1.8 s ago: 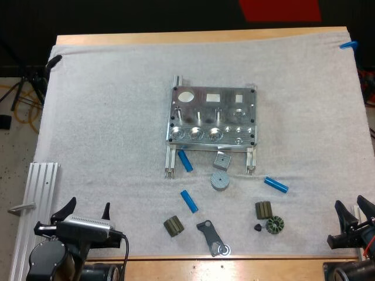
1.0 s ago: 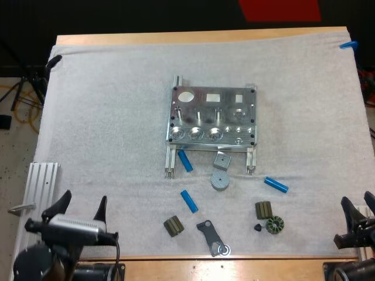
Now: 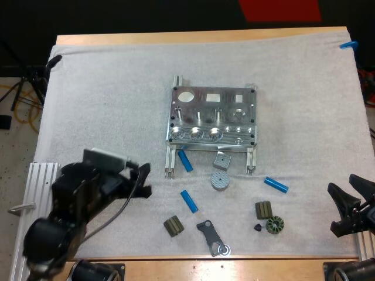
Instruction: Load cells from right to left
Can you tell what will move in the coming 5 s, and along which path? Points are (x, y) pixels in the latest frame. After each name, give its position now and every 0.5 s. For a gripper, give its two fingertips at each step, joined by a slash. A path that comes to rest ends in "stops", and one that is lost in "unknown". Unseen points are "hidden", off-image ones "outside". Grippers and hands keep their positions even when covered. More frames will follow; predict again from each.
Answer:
robot's left gripper: (128, 160)/(150, 162) (175, 154)/(197, 155) (188, 168)/(209, 165) (201, 166)/(221, 163) (187, 161)/(206, 158) (184, 166)/(207, 161) (188, 171)/(209, 161) (189, 170)/(206, 159) (195, 166)/(210, 155) (200, 163)/(206, 159) (191, 168)/(198, 167)

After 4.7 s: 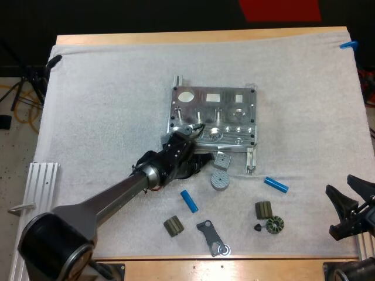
blue cylindrical battery cell: hidden hidden (186, 177) (183, 184) (180, 193) (189, 193) (200, 208) (200, 201) stops
robot's left gripper: (199, 164)/(206, 161) (186, 169)/(194, 169) (182, 180)/(189, 184) (169, 192)/(174, 199) (171, 191)/(176, 199) (180, 190)/(184, 200) (192, 203)/(194, 214) (193, 197)/(196, 207) stops
robot's right gripper: (327, 190)/(348, 176) (327, 190)/(348, 176) (324, 192)/(345, 177) (299, 195)/(314, 179) (270, 183)/(280, 170) (236, 192)/(242, 178) (224, 190)/(229, 180) (214, 202)/(220, 191) (213, 198)/(220, 188) (206, 193)/(213, 184) (198, 204)/(205, 195)

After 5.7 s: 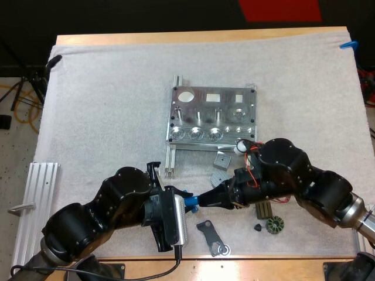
blue cylindrical battery cell: (199, 200) (201, 194) (213, 184) (241, 173) (260, 171) (262, 166) (255, 153) hidden hidden hidden hidden
robot's left gripper: (192, 196)/(195, 206) (189, 187)/(198, 214) (176, 173)/(190, 204) (157, 163)/(183, 183) (145, 164)/(174, 176) (143, 166)/(171, 178) (147, 161)/(175, 175) stops
robot's right gripper: (199, 198)/(202, 194) (198, 198)/(201, 193) (212, 178)/(216, 172) (241, 172)/(245, 164) (255, 174)/(258, 165) (258, 171)/(262, 162) (248, 153)/(251, 143) (248, 149)/(250, 140) (253, 140)/(253, 132) (257, 131)/(258, 122) (252, 129)/(254, 121)

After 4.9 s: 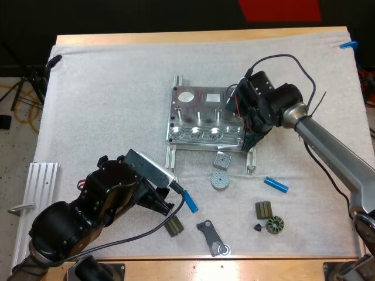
robot's left gripper: (146, 161)/(174, 175) (146, 161)/(174, 175) (146, 161)/(174, 175) (146, 161)/(174, 175) (146, 161)/(174, 175) (146, 161)/(174, 175) (148, 162)/(176, 177) (149, 159)/(175, 180) (155, 160)/(176, 185) (160, 160)/(176, 189) (182, 161)/(182, 192)
robot's right gripper: (253, 129)/(254, 121) (253, 129)/(254, 121) (250, 126)/(252, 118) (250, 126)/(251, 118) (249, 126)/(253, 109) (251, 111)/(257, 93) (257, 121)/(266, 105) (276, 134)/(287, 117) (288, 151)/(301, 133) (279, 176)/(290, 158) (271, 189)/(279, 169)

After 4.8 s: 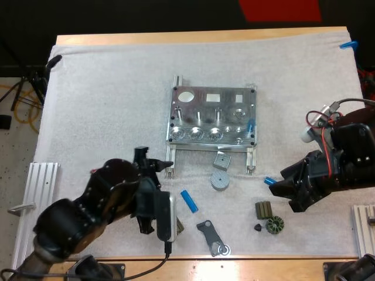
blue cylindrical battery cell: (189, 201) (189, 201) (189, 201) (189, 201) hidden hidden hidden hidden hidden (195, 190) (196, 190)
robot's left gripper: (170, 162)/(178, 194) (194, 164)/(187, 193) (200, 171)/(191, 197) (193, 183)/(185, 203) (197, 177)/(189, 196) (197, 180)/(188, 199) (196, 183)/(190, 198) (192, 188)/(189, 196) (189, 180)/(190, 189) (190, 183)/(192, 191) (191, 182)/(193, 192)
robot's right gripper: (271, 188)/(279, 168) (271, 189)/(279, 169) (271, 189)/(279, 169) (271, 189)/(279, 169) (270, 187)/(278, 167) (270, 187)/(278, 167) (270, 187)/(278, 167) (270, 187)/(278, 167) (268, 182)/(276, 162) (260, 175)/(270, 158) (242, 168)/(253, 158)

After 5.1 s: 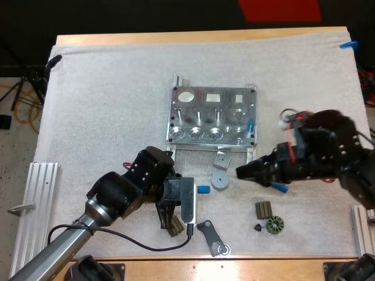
blue cylindrical battery cell: (196, 190) (199, 188) (203, 185) (206, 184) (211, 179) (211, 178) (211, 178) (212, 177) (212, 176) (223, 171) (235, 166)
robot's left gripper: (192, 182)/(193, 191) (195, 182)/(196, 191) (197, 176)/(199, 185) (200, 176)/(202, 186) (208, 172)/(210, 182) (208, 172)/(210, 182) (208, 172)/(210, 182) (206, 171)/(211, 194) (191, 185)/(199, 208) (174, 181)/(187, 200) (165, 175)/(182, 189)
robot's right gripper: (238, 172)/(248, 160) (217, 180)/(227, 170) (213, 180)/(223, 171) (210, 180)/(221, 170) (210, 180)/(221, 170) (212, 175)/(217, 170) (211, 174)/(216, 169) (211, 174)/(216, 169) (212, 173)/(216, 167) (227, 170)/(231, 163) (237, 164)/(242, 156)

